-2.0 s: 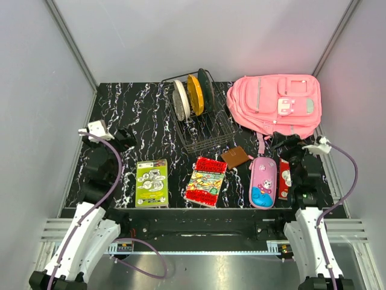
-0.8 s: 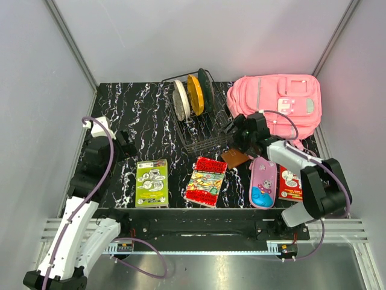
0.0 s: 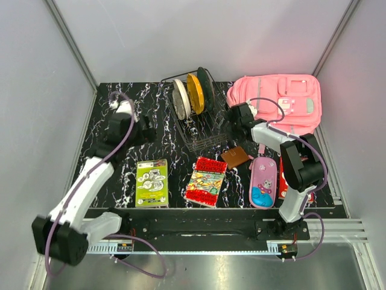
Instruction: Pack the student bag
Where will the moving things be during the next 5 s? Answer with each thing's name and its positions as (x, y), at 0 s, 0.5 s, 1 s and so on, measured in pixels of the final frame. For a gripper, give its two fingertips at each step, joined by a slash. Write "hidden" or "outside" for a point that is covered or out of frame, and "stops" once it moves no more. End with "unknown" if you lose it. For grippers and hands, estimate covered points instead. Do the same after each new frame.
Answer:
black wire dish rack with plates: (198, 111) (198, 111) (198, 111) (198, 111) (191, 110) (177, 106) (165, 104) (162, 103) (162, 103) (160, 99) (159, 92)
robot's left gripper: (136, 136)/(156, 132) (156, 105)/(175, 101) (147, 92)/(165, 87) (150, 96)/(167, 92) (143, 106)/(158, 101) (125, 121)/(140, 113) (118, 124)/(132, 114) (123, 106)/(141, 99) (182, 129)/(198, 133) (193, 129)/(208, 132) (177, 115)/(192, 114)
robot's right gripper: (219, 129)/(233, 138) (218, 129)/(233, 137) (217, 128)/(232, 137) (214, 129)/(228, 139) (211, 125)/(227, 133) (200, 108)/(216, 115) (188, 99)/(202, 105) (195, 89)/(208, 96) (238, 82)/(254, 91) (251, 92)/(266, 103) (258, 99)/(273, 111)

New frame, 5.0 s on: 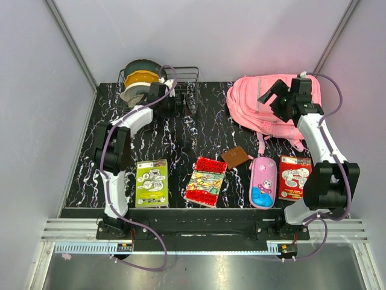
pink backpack: (275, 105) (275, 105) (275, 105) (275, 105) (274, 104) (271, 100) (261, 108) (257, 110) (253, 112) (250, 114) (249, 114)
robot's left gripper: (176, 115)/(191, 114) (181, 125)/(197, 126) (177, 129)/(193, 131) (177, 133)/(193, 135) (181, 135)/(198, 138) (205, 133)/(222, 139) (245, 135)/(261, 144) (247, 139)/(263, 146) (248, 141)/(260, 146) (245, 149)/(260, 154) (252, 142)/(267, 147)
robot's right gripper: (260, 100)/(274, 113) (253, 121)/(261, 136) (281, 120)/(288, 137) (286, 124)/(292, 140) (289, 130)/(289, 130) (290, 114)/(290, 114) (279, 125)/(279, 125) (276, 129)/(276, 129) stops

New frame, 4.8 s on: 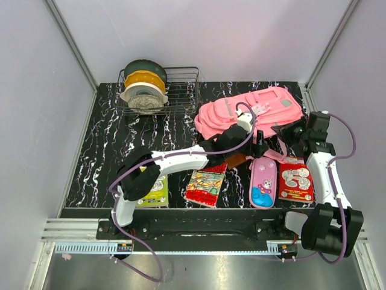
pink backpack: (249, 114) (249, 115) (249, 115) (245, 116) (237, 117) (231, 118) stops
robot's left gripper: (252, 142)/(267, 146) (253, 141)/(263, 144) (256, 139)/(256, 139) (240, 141)/(240, 141) (225, 145)/(225, 146) (221, 148)/(221, 148) (225, 152)/(225, 152) (228, 155)/(228, 155) stops
robot's right gripper: (273, 128)/(273, 128) (273, 128)/(273, 128) (273, 128)/(273, 128) (271, 131)/(271, 131) (267, 129)/(267, 129) (265, 120)/(271, 133) (246, 130)/(251, 140) (240, 138)/(243, 144) (239, 138)/(242, 146) (236, 140)/(240, 147) (237, 141)/(238, 143)

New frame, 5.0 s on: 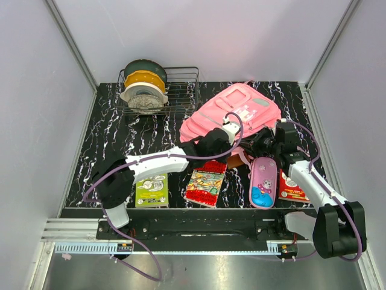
pink backpack: (232, 118) (231, 118) (232, 120) (234, 123) (236, 123) (234, 130) (234, 131) (234, 131) (233, 130) (233, 130) (233, 134)
robot's left gripper: (230, 154)/(230, 154) (231, 155)/(231, 155) (224, 152)/(225, 152) (211, 150)/(211, 150) (199, 147)/(199, 147) (207, 164)/(208, 164) (212, 159)/(212, 159) (213, 161)/(214, 161) (213, 163)/(213, 163) (211, 167)/(212, 167) (192, 154)/(192, 154)
robot's right gripper: (237, 141)/(238, 143) (236, 142)/(236, 142) (240, 142)/(240, 142) (246, 139)/(246, 139) (258, 130)/(258, 130) (241, 132)/(245, 139) (239, 149)/(245, 157) (238, 158)/(244, 167) (238, 154)/(242, 160) (242, 155)/(242, 155) (252, 145)/(252, 145)

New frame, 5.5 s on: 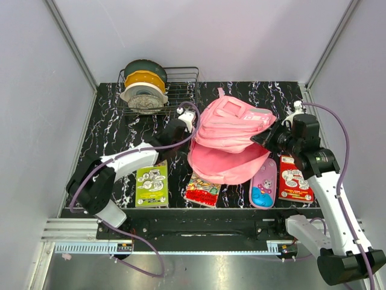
pink backpack: (232, 138) (232, 134) (232, 128) (233, 119) (234, 115) stops
red Treehouse paperback book: (206, 182) (206, 182) (206, 182) (206, 182) (206, 182) (206, 182) (206, 182) (204, 181) (204, 178) (204, 174) (204, 168)
robot's left gripper: (189, 142)/(189, 142) (177, 137)/(195, 142) (172, 120)/(191, 130) (199, 122)/(214, 137) (180, 156)/(197, 166) (181, 171)/(198, 178) (189, 172)/(204, 178) (191, 174)/(202, 179) (187, 175)/(202, 181) (181, 154)/(196, 160) (195, 153)/(205, 161)
robot's right gripper: (253, 138)/(253, 138) (249, 128)/(249, 128) (239, 110)/(239, 110) (241, 114)/(241, 114) (241, 133)/(252, 139) (226, 174)/(237, 181) (217, 182)/(228, 190) (211, 177)/(217, 183) (217, 177)/(217, 177) (219, 173)/(219, 173) (213, 170)/(213, 170)

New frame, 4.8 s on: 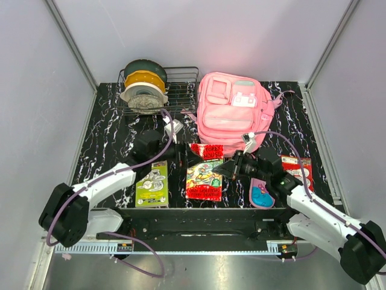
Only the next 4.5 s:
red Treehouse paperback book: (204, 172) (203, 159) (202, 147) (201, 134) (204, 132) (203, 132) (217, 131) (276, 135) (294, 136) (302, 135)
robot's left gripper: (192, 151)/(203, 159) (201, 155)/(202, 157) (184, 137)/(187, 138) (189, 119)/(191, 120) (189, 116)/(191, 116) (189, 119)/(190, 119) (188, 123)/(197, 124) (206, 116)/(221, 128) (222, 127)/(229, 144) (230, 127)/(235, 143)
robot's right gripper: (215, 170)/(215, 170) (213, 171)/(213, 171) (218, 164)/(229, 166) (210, 160)/(217, 166) (206, 151)/(210, 156) (208, 148)/(209, 148) (218, 148)/(219, 148) (274, 151)/(276, 153) (296, 150)/(299, 153) (294, 148)/(297, 151)

